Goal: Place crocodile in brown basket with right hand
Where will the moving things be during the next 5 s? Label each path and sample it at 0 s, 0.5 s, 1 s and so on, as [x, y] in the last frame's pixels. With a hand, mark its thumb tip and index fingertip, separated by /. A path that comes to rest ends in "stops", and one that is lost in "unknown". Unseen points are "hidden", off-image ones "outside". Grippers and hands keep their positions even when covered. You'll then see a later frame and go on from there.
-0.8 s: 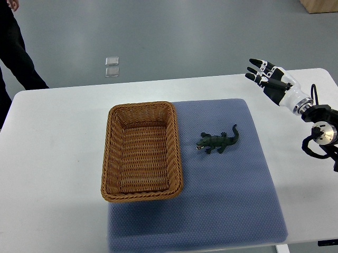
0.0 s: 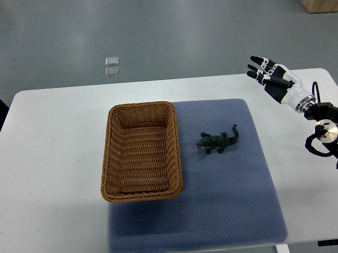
white and black robot hand: [247, 73]/[248, 66] [245, 72]/[246, 64] [246, 72]/[246, 64] [244, 74]/[245, 66] [232, 89]/[228, 76] [232, 123]/[214, 106] [234, 137]/[212, 125] [230, 141]/[208, 129] [226, 145]/[204, 134] [221, 149]/[199, 139] [226, 150]/[205, 137]

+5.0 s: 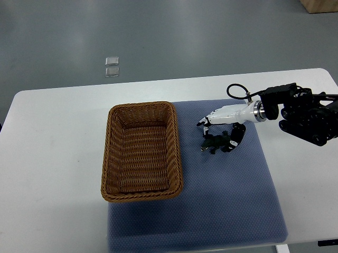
dark green toy crocodile: [220, 141] [219, 139] [221, 131] [207, 83] [142, 118] [144, 131] [146, 144] [147, 156] [147, 166] stops
white and black robot hand: [226, 150]/[205, 137] [226, 147]/[206, 135] [227, 139]/[209, 127] [214, 93]/[194, 79] [152, 125]/[127, 115] [156, 133]/[131, 123] [159, 140]/[136, 130] [162, 133]/[141, 121] [163, 104]/[148, 84] [207, 78]/[205, 65] [251, 58]/[260, 54]

